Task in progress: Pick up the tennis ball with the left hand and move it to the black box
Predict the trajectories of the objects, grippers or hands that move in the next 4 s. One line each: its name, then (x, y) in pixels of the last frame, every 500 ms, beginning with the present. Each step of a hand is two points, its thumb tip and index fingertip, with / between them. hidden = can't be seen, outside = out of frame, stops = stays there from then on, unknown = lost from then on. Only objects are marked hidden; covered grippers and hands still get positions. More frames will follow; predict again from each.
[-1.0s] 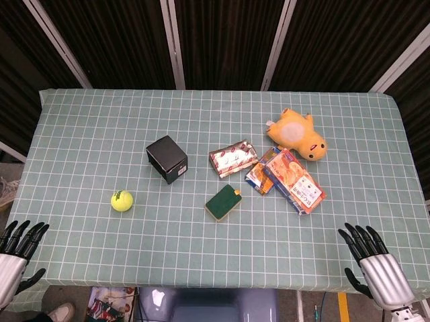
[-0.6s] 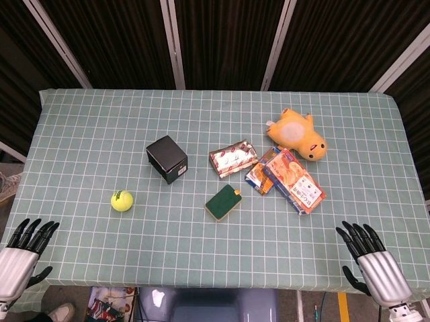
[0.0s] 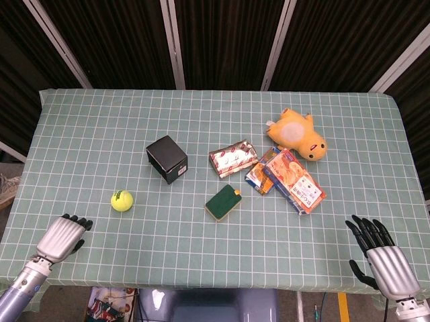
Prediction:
yellow tennis ball: (122, 201) (122, 201) (135, 196) (145, 191) (155, 184) (159, 179) (163, 166) (167, 162) (167, 162)
left robot hand: (83, 241)/(91, 223) (99, 225)/(109, 209) (116, 217)/(125, 203) (125, 214)/(135, 199) (134, 205)/(144, 190) (142, 201)/(151, 186) (146, 197)/(161, 176) (148, 199)/(165, 175) (122, 219)/(142, 185)
right robot hand: (351, 261)/(346, 221) (355, 256)/(351, 217) (359, 254)/(356, 214) (363, 253)/(361, 213) (364, 254)/(363, 213) (365, 253)/(364, 213) (365, 254)/(364, 214) (368, 254)/(366, 214) (363, 256)/(361, 216)

